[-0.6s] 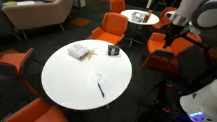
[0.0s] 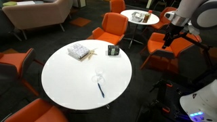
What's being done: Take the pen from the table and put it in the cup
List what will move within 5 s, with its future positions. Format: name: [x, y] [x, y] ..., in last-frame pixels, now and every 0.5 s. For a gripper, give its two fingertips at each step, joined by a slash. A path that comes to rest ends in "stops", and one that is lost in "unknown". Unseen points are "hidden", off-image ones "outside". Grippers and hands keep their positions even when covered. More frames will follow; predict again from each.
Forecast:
blue pen: [101, 90] [101, 90] [101, 90] [101, 90] [101, 90] [101, 90] [101, 90] [101, 90] [102, 88] [102, 85] [102, 81]
gripper: [164, 40]/[163, 48] [149, 52]/[147, 59] [137, 62]/[133, 70] [131, 73]/[125, 81] [121, 77]/[113, 83] [110, 82]/[102, 86] [104, 84]/[96, 88] [101, 85]/[98, 87] [100, 86]/[100, 86] [99, 86]/[99, 86] [97, 80]/[96, 80]

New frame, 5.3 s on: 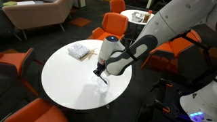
blue pen: [102, 78] [102, 71] [98, 63] [97, 63] [96, 65] [96, 69] [96, 69] [96, 70] [96, 70] [96, 70] [97, 72]
gripper: [98, 75]/[98, 75] [99, 68]/[99, 68] [94, 60]/[94, 60] [92, 62]/[92, 62] [94, 64]/[94, 64] [93, 68]/[94, 68] [95, 69]/[95, 69] [95, 68]/[95, 69] [94, 69]/[95, 69] [94, 70]/[94, 70] [94, 70]/[95, 72]

